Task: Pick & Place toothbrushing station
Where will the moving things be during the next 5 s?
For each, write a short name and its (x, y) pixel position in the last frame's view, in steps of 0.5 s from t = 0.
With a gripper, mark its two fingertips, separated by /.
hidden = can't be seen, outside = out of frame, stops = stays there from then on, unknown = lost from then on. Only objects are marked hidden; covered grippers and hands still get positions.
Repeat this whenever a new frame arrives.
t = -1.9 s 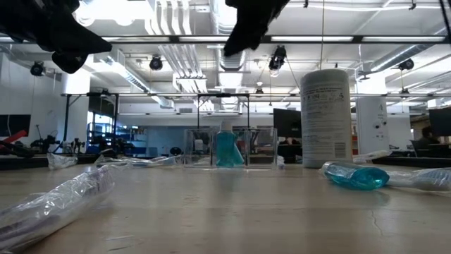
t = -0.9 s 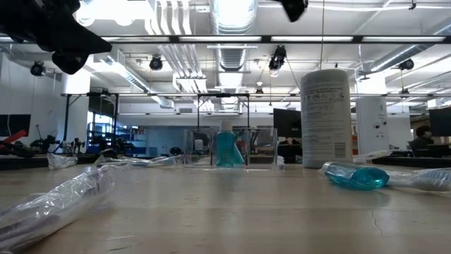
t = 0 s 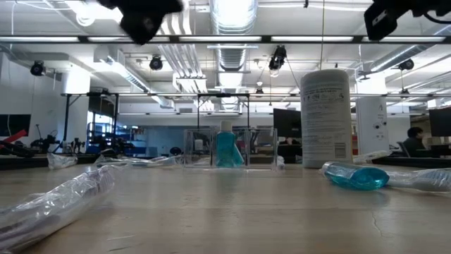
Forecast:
blue mouthwash bottle: (356, 176) (356, 176) (356, 176) (356, 176) (356, 176) (356, 176) (356, 176) (352, 176) (308, 176) (252, 176) (246, 176)
plastic-wrapped toothbrush: (412, 179) (412, 179) (412, 179) (412, 179) (412, 179) (412, 179) (412, 179) (410, 178) (389, 177) (364, 177) (364, 177)
robot's left gripper: (178, 7)/(176, 3) outside (135, 12)/(135, 11) (110, 30)/(108, 28) (91, 25)/(87, 22) (81, 30)/(77, 27) (81, 30)/(77, 28) (77, 39)/(74, 37) (77, 38)/(73, 35) stops
robot's right gripper: outside (368, 27)/(368, 27) (367, 57)/(367, 58) (340, 102)/(340, 102) (334, 123)/(334, 123) (353, 155)/(353, 155) (311, 160)/(311, 160) (356, 151)/(356, 151) (348, 185)/(348, 185) (285, 153)/(285, 153) (258, 104)/(258, 109)

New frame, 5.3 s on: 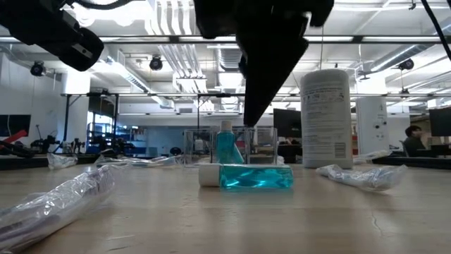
blue mouthwash bottle: (246, 176) (245, 175) (244, 173) (238, 168) (190, 109) hidden hidden (202, 6) (196, 20) (190, 19) (180, 52)
robot's left gripper: (74, 36)/(70, 34) (74, 38)/(70, 36) (74, 38)/(70, 36) (74, 38)/(71, 35) (75, 33)/(71, 31) (84, 14)/(80, 11) (101, 48)/(98, 45) (143, 1)/outside outside outside (166, 4)/outside
robot's right gripper: (250, 126)/(249, 129) (268, 191)/(259, 179) (268, 201)/(265, 196) (254, 174)/(253, 171) (203, 115)/(203, 114) outside outside (196, 17)/(197, 26) (191, 30)/(193, 37) (187, 26)/(190, 33) (177, 67)/(181, 72)

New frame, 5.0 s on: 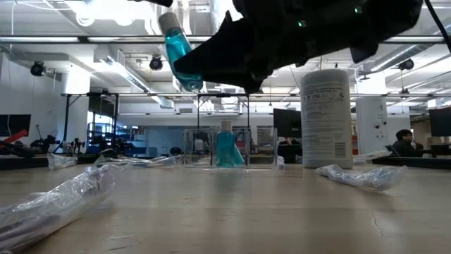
blue mouthwash bottle: (180, 52) (178, 55) (177, 55) (177, 54) (178, 59) (178, 60) (176, 65) (164, 53) (149, 38) (137, 31) (133, 52)
robot's left gripper: (166, 4)/outside (167, 27)/(147, 13) (172, 35)/(158, 24) (166, 32)/(159, 26) (165, 39)/(158, 34) (164, 39)/(157, 33) (163, 41)/(155, 36) (151, 27)/(142, 21) outside (124, 18)/(116, 11) (112, 45)/(105, 41)
robot's right gripper: (177, 67)/(181, 72) (176, 70)/(180, 74) (175, 68)/(180, 72) (176, 69)/(180, 73) (176, 71)/(181, 75) (175, 69)/(181, 75) (171, 60)/(181, 70) (171, 57)/(186, 71) (178, 52)/(191, 66) (186, 67)/(197, 78) outside/(208, 13)

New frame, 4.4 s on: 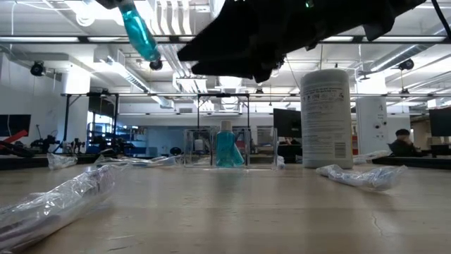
blue mouthwash bottle: (137, 26) (134, 48) (138, 64) (179, 56) (204, 73) (215, 68) (218, 75) (218, 82) (238, 106) (235, 100) (226, 87)
robot's left gripper: (128, 8)/(120, 1) (111, 44)/(104, 39) (131, 43)/(126, 38) (170, 41)/(169, 36) (196, 56)/(196, 52) (205, 52)/(205, 48) (206, 61)/(206, 58) (210, 68)/(210, 65) (229, 94)/(230, 92) (205, 97)/(205, 96) (211, 74)/(210, 72)
robot's right gripper: (182, 61)/(194, 73) (193, 28)/(204, 43) outside (301, 1)/(301, 2) outside outside outside outside outside (326, 16)/(326, 16) (322, 1)/(322, 1)

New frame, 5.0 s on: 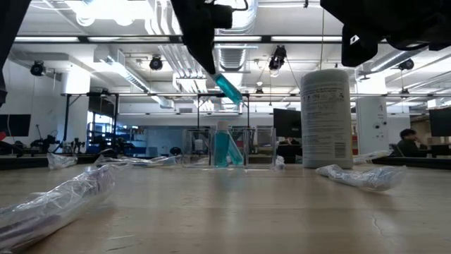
blue mouthwash bottle: (226, 87) (228, 104) (230, 121) (232, 138) (231, 142) stops
robot's left gripper: (211, 74)/(210, 72) (210, 85)/(209, 84) (217, 105)/(216, 104) (222, 122)/(219, 122) (224, 126)/(221, 127) (220, 106)/(216, 106) outside outside (108, 58)/(108, 57) (111, 61)/(110, 60) (101, 56)/(101, 56)
robot's right gripper: (322, 1)/(322, 1) (322, 1)/(322, 2) (322, 3)/(322, 3) (324, 7)/(324, 7) (324, 8)/(324, 8) (324, 7)/(324, 7) (322, 0)/(322, 0) (313, 6)/(313, 6) outside outside outside

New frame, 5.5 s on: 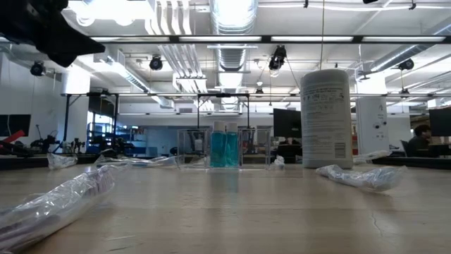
robot's left gripper: (104, 56)/(104, 56) (107, 61)/(107, 61) (89, 15)/(89, 15) outside outside outside outside outside outside outside outside
robot's right gripper: outside outside outside outside outside outside (361, 6)/(361, 6) (372, 17)/(372, 17) (383, 23)/(383, 23) outside outside

